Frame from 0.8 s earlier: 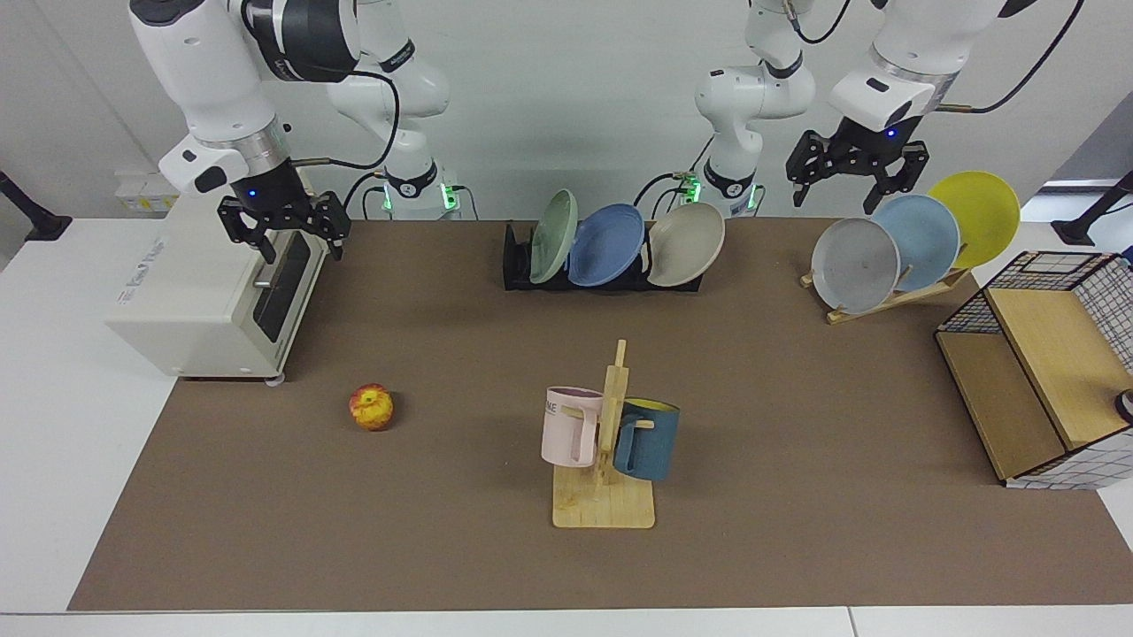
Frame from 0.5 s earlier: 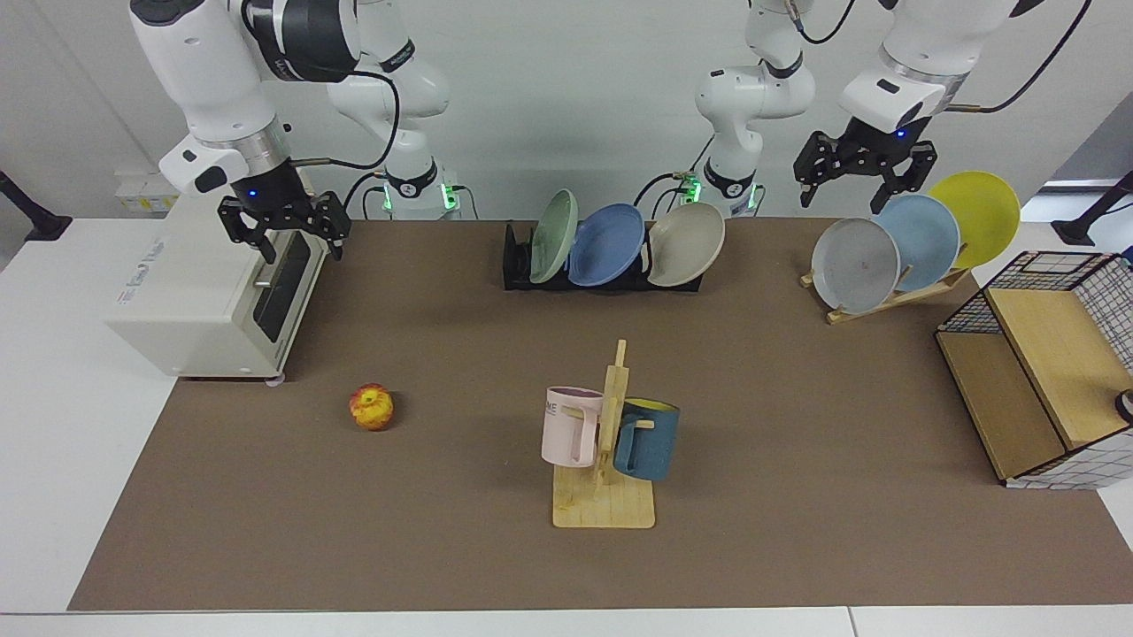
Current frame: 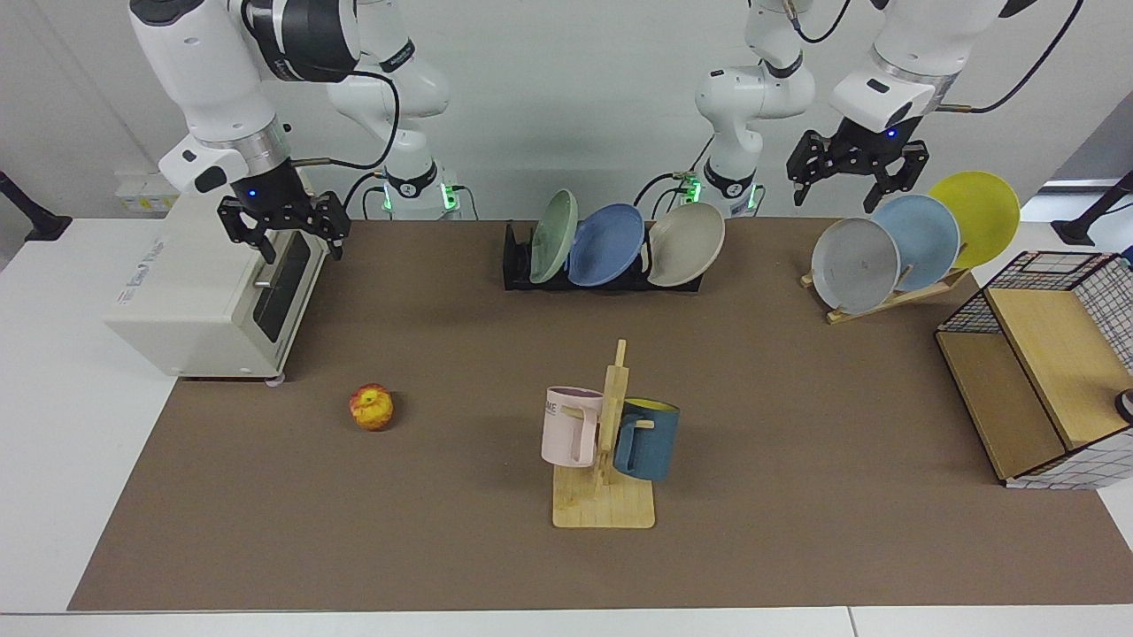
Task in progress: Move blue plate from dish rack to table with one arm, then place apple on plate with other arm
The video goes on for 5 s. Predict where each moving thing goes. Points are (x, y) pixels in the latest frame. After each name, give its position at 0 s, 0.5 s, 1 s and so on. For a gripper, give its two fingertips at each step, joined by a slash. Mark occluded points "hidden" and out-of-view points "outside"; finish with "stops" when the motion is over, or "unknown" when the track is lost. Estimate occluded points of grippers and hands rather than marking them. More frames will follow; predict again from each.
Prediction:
blue plate: (605, 244) (605, 244) (605, 244) (605, 244) (605, 244) (605, 244) (604, 244) (605, 239) (618, 246) (635, 286) (640, 324)
robot's left gripper: (800, 201)/(864, 207) (773, 197)/(834, 205) (711, 211)/(764, 225) (662, 218)/(708, 236) (635, 227)/(676, 245) (616, 230)/(651, 244) (616, 231)/(647, 243) (628, 231)/(634, 234) (639, 230)/(645, 232) (677, 283)/(683, 284) (675, 319)/(680, 321)
robot's right gripper: (275, 259)/(337, 257) (275, 259)/(337, 257) (274, 259)/(336, 257) (274, 259)/(336, 257) (274, 259)/(336, 257) (274, 260)/(336, 257) (274, 261)/(337, 258) (275, 265)/(337, 262) (279, 306)/(341, 303) (325, 388)/(382, 382) (344, 411)/(396, 405)

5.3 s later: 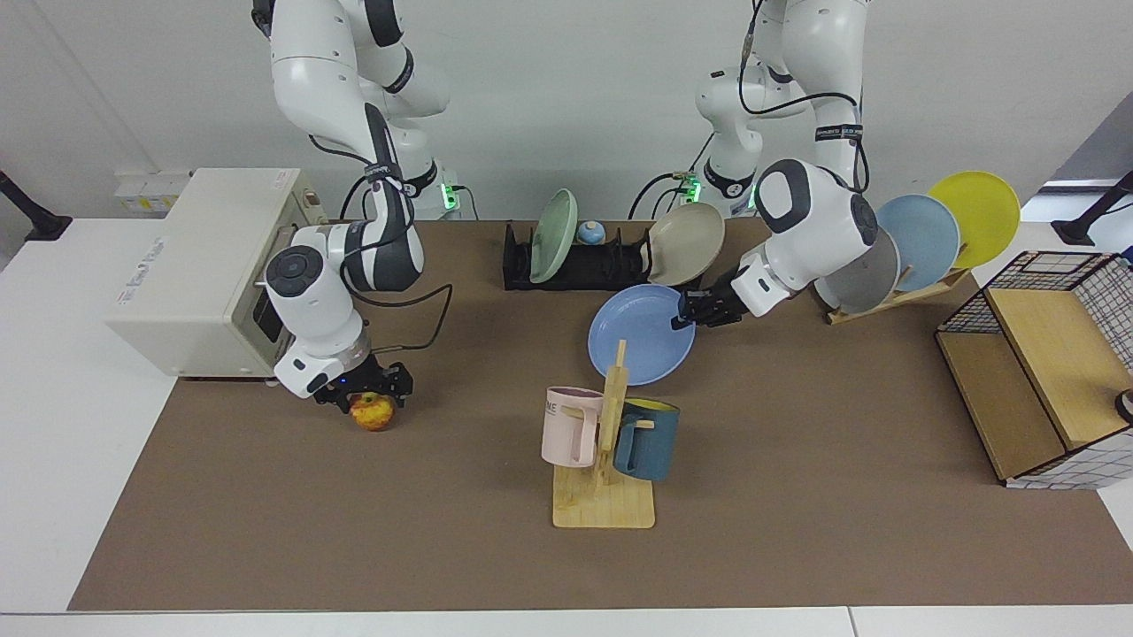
blue plate: (641, 334) (636, 341) (617, 346) (597, 350) stops
red-yellow apple: (372, 407) (374, 407) (384, 395) (437, 364) (518, 342) (584, 338) (595, 347) stops
robot's left gripper: (674, 325)/(679, 327) (668, 336)/(673, 337) (647, 341)/(653, 343) (646, 343)/(677, 354) (677, 301)/(727, 315) (703, 239)/(759, 250) (730, 218)/(790, 228) (733, 218)/(794, 230) (739, 211)/(799, 222) (752, 202)/(814, 212) (763, 202)/(825, 211)
robot's right gripper: (349, 409)/(399, 404) (356, 412)/(394, 408) (360, 392)/(401, 391) (414, 366)/(455, 366) (499, 341)/(538, 342) (575, 340)/(612, 340) (577, 348)/(612, 349) (574, 347)/(610, 348) (558, 349)/(605, 352) (409, 328)/(467, 330) (312, 266)/(372, 265)

